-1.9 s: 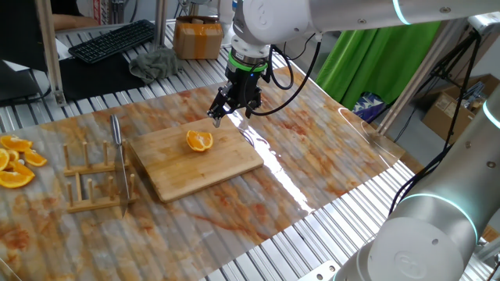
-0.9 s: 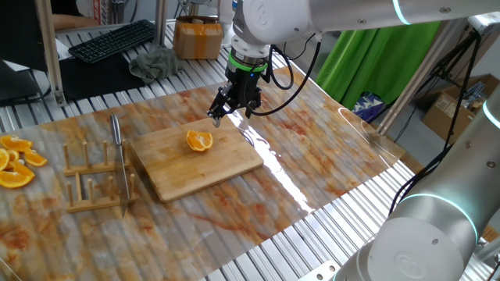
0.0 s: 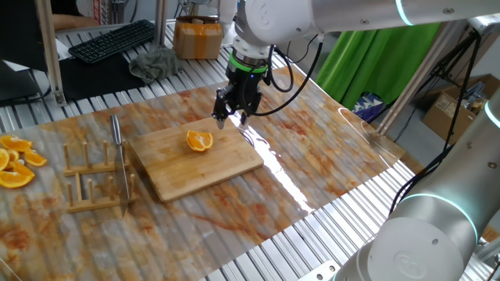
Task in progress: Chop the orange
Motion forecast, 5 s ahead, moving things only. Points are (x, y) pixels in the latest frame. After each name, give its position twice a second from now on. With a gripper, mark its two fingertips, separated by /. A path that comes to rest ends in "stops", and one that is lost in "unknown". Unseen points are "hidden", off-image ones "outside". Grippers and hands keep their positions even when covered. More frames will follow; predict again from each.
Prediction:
gripper: (219, 127)/(242, 123) (224, 128)/(232, 127) (220, 132)/(220, 132) (212, 138)/(212, 138) (200, 143)/(200, 143) (185, 144)/(185, 144) (185, 145)/(185, 145) (185, 145)/(185, 145) (186, 145)/(186, 145) (185, 145)/(185, 145) (165, 144)/(165, 144)

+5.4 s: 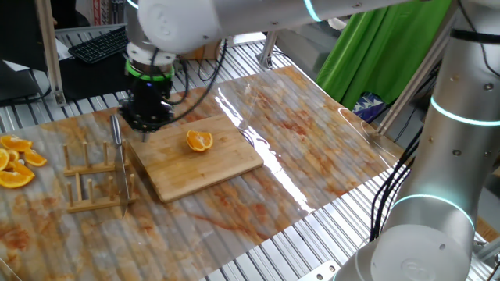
gripper: (141, 140)/(141, 140) (125, 143)/(134, 144) (118, 146)/(127, 147) (117, 151)/(125, 152) (116, 156)/(124, 157) (116, 158)/(124, 159) (115, 158)/(123, 159) (115, 157)/(123, 158) (115, 157)/(123, 158) (119, 158)/(119, 158) (115, 155)/(116, 155)

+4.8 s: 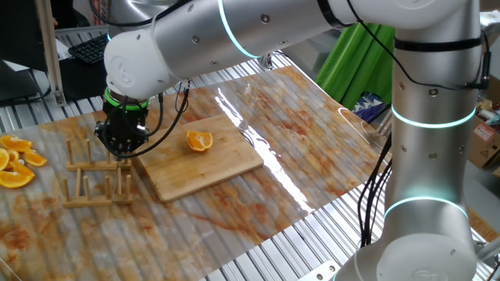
steel cleaver: (120, 165) (110, 162) (111, 155) (118, 142) (139, 120) (157, 116) (180, 117) (199, 119) (200, 118) (202, 112) (201, 114)
gripper: (118, 157)/(118, 157) (112, 152)/(113, 152) (113, 145)/(113, 145) (119, 129)/(120, 129) (140, 112)/(140, 112) (162, 103)/(162, 103) (184, 104)/(184, 104) (195, 106)/(195, 106) (194, 104)/(194, 104) stops

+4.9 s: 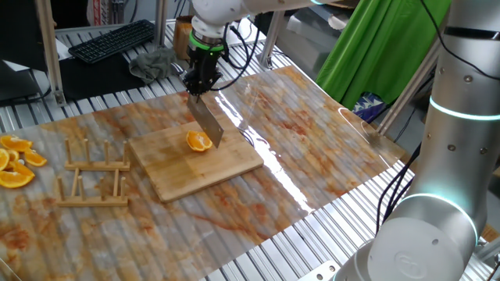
steel cleaver: (202, 113) (198, 116) (197, 121) (200, 123) (203, 126) (205, 128) (204, 130) (204, 133) stops
gripper: (194, 100)/(194, 100) (192, 102)/(192, 102) (190, 107)/(190, 107) (193, 108)/(193, 108) (198, 114)/(198, 114) (199, 115)/(199, 115) (199, 118)/(200, 118) (199, 120)/(199, 120) stops

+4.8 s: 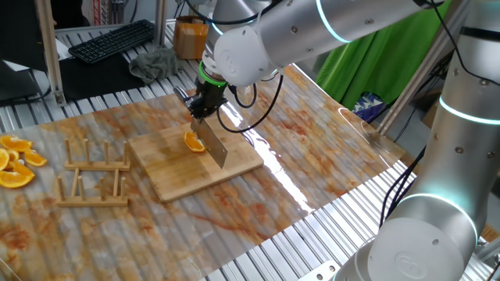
steel cleaver: (203, 134) (203, 135) (202, 135) (202, 135) (203, 133) (204, 132) (205, 134) (205, 137) (205, 137) (205, 142) (205, 147)
gripper: (197, 122)/(197, 122) (197, 123)/(197, 123) (197, 123)/(197, 123) (195, 126)/(195, 126) (195, 127)/(195, 127) (195, 127)/(195, 127) (196, 128)/(196, 128) (197, 132)/(197, 132) (196, 132)/(197, 132) (196, 135)/(196, 135) (195, 139)/(195, 139)

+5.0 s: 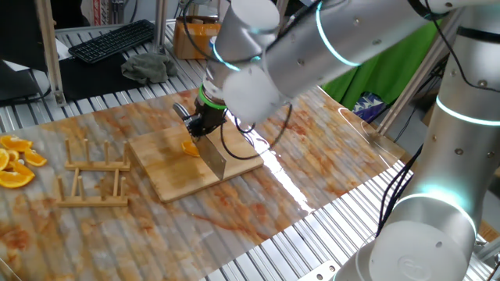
steel cleaver: (205, 147) (205, 146) (204, 148) (203, 149) (203, 146) (203, 142) (201, 140) (200, 138) (199, 139) (198, 142) (198, 144)
gripper: (195, 139)/(195, 139) (195, 138)/(196, 138) (193, 143)/(193, 143) (194, 142)/(195, 142) (193, 140)/(193, 140) (192, 134)/(192, 134) (190, 130)/(190, 130) (189, 132)/(189, 132) (190, 132)/(190, 132) (187, 139)/(188, 139) (187, 139)/(188, 139)

